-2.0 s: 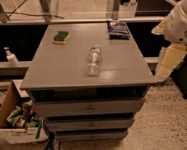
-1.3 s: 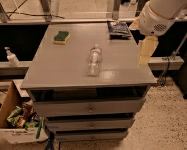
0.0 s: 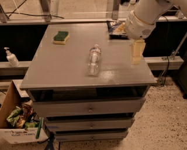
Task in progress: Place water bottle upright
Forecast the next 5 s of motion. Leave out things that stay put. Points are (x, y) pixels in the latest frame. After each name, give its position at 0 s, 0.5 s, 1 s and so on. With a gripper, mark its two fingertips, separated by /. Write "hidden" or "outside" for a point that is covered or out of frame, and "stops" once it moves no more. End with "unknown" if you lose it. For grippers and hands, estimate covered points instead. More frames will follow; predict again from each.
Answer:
robot gripper with yellow fingers: (113, 33)/(134, 65) (110, 33)/(132, 65) (102, 31)/(126, 61) (92, 31)/(120, 57) (82, 35)/(114, 54) (81, 42)/(113, 55) (82, 46)/(115, 56) (81, 52)/(112, 60) (80, 59)/(110, 64) (82, 59)/(104, 64) (85, 59)/(98, 63)

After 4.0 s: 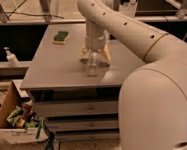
clear plastic water bottle: (94, 60) (93, 60) (91, 59) (88, 56) (85, 52) (83, 51) (83, 53) (89, 45) (93, 36) (93, 34) (93, 32)
robot gripper with yellow fingers: (80, 59)/(110, 64) (82, 59)/(104, 64) (85, 59)/(98, 63) (81, 56)/(95, 60) (77, 54)/(92, 57) (74, 52)/(90, 55) (75, 54)/(91, 56) (80, 46)/(96, 49) (84, 37)/(99, 40) (84, 35)/(99, 38) (83, 33)/(98, 37)

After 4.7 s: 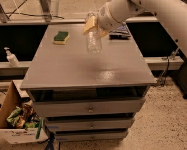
clear plastic water bottle: (93, 33) (93, 32) (92, 31) (92, 30) (95, 29) (96, 28) (95, 28) (95, 30) (96, 33) (97, 38) (96, 41)
robot gripper with yellow fingers: (84, 34)/(99, 37) (83, 33)/(97, 37) (83, 31)/(96, 36) (84, 30)/(95, 35) (87, 29)/(95, 34) (88, 29)/(94, 33) (87, 29)/(93, 33) (87, 31)/(92, 34) (89, 35)/(93, 35) (89, 41)/(93, 36) (89, 46)/(93, 39)

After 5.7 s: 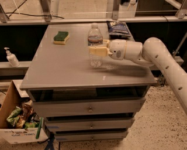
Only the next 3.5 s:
robot gripper with yellow fingers: (89, 50)/(93, 44) (89, 51)/(93, 44) (90, 51)/(93, 44) (90, 53)/(95, 44) (92, 56)/(99, 42) (93, 59)/(102, 40) (94, 61)/(104, 40) (102, 60)/(113, 39)

